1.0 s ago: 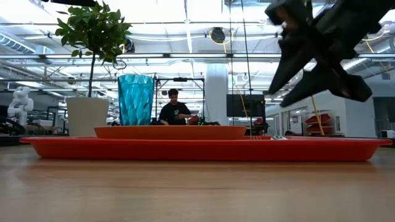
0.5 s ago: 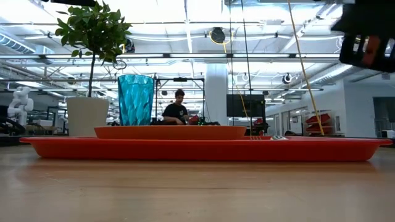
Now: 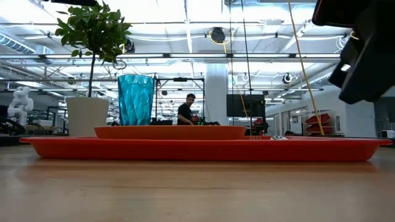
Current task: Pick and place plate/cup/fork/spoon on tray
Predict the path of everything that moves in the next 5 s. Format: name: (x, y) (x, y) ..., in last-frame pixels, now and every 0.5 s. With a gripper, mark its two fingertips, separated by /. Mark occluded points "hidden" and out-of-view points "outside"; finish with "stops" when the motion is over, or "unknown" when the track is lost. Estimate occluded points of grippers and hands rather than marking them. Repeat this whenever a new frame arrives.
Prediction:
robot's left gripper: (95, 3)/(96, 3) (95, 3)/(96, 3) (95, 3)/(96, 3) (95, 3)/(96, 3) (95, 4)/(96, 4) (95, 5)/(96, 5) (85, 4)/(85, 3) (64, 1)/(64, 1) outside (110, 9)/(110, 9) (112, 42)/(112, 42)
robot's right gripper: (347, 95)/(347, 95) (377, 154)/(377, 154) (357, 154)/(357, 154) (351, 154)/(351, 154) (348, 155)/(348, 155) (360, 158)/(360, 158) (315, 18)/(315, 18) (322, 27)/(322, 27) (320, 23)/(320, 23) (320, 37)/(320, 37) (313, 51)/(313, 51)

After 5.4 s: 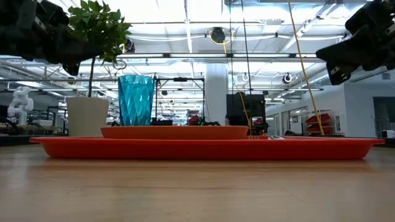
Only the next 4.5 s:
robot's left gripper: (102, 50)/(102, 50) (94, 51)/(94, 51) (86, 31)/(86, 31) (83, 41)/(83, 41) (87, 48)/(87, 47) stops
robot's right gripper: (319, 64)/(319, 64) (321, 65)/(321, 65) (321, 68)/(321, 68) (323, 53)/(323, 53) (322, 65)/(322, 65) stops

